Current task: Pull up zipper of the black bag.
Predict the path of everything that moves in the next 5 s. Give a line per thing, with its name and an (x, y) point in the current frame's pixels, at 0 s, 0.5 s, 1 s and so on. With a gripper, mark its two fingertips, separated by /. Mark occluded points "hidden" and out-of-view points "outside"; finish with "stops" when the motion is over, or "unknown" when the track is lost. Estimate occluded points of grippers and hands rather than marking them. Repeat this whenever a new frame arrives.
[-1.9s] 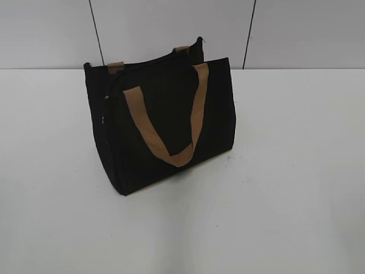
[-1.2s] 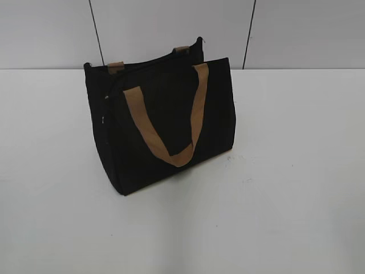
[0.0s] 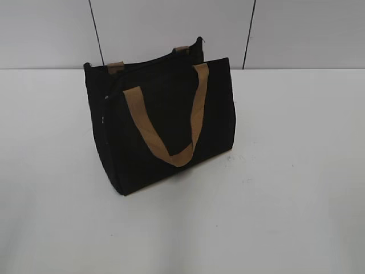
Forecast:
metal ring zipper pull: (106, 99) (106, 99) (106, 99) (106, 99) (106, 99) (106, 99) (106, 99) (106, 99) (106, 97) (107, 90) (108, 82)
robot's left gripper: outside outside outside/(2, 117) (9, 105)/(29, 122) (22, 113)/(41, 129) (65, 136)/(75, 157) (85, 126)/(94, 143) (100, 127)/(109, 142) (107, 132)/(113, 144) (103, 131)/(103, 133) (84, 86)/(85, 87)
robot's right gripper: outside outside outside (330, 7)/outside outside (244, 2)/outside (244, 2)/outside (244, 1)/outside (244, 1)/outside (243, 1)/outside outside

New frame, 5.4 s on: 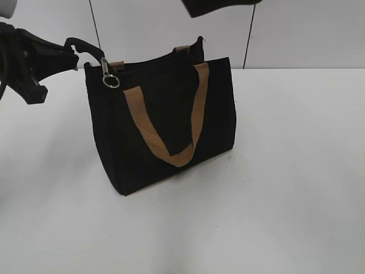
metal ring zipper pull: (109, 75) (108, 74) (107, 73) (106, 72) (104, 70) (104, 68) (106, 68) (105, 71) (116, 66) (152, 55) (199, 44)
robot's left gripper: (72, 58)/(73, 59) (65, 43)/(66, 44) (64, 42)/(66, 44) (64, 42)/(65, 44) (62, 43)/(63, 44) (59, 43)/(60, 44) (59, 71)/(60, 72) (54, 113)/(55, 115) stops
robot's right gripper: (186, 4)/outside (132, 30)/(149, 14) (113, 63)/(123, 45) (106, 79)/(114, 63) (109, 80)/(113, 72) (110, 74)/(110, 74) (120, 68)/(120, 68) (117, 68)/(117, 68) (129, 54)/(129, 54) (172, 46)/(172, 46) (218, 37)/(218, 37)

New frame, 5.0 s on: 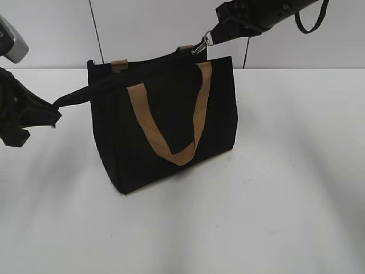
metal ring zipper pull: (203, 43) (196, 54) (193, 58) stops
robot's left gripper: (55, 114)/(55, 116) (55, 108)/(61, 116) (58, 95)/(77, 111) outside/(19, 80) outside outside outside outside outside stops
robot's right gripper: (219, 38)/(219, 38) (220, 38)/(234, 35) (226, 48)/(238, 35) (306, 79)/(321, 62) (338, 53)/outside outside outside outside outside stops

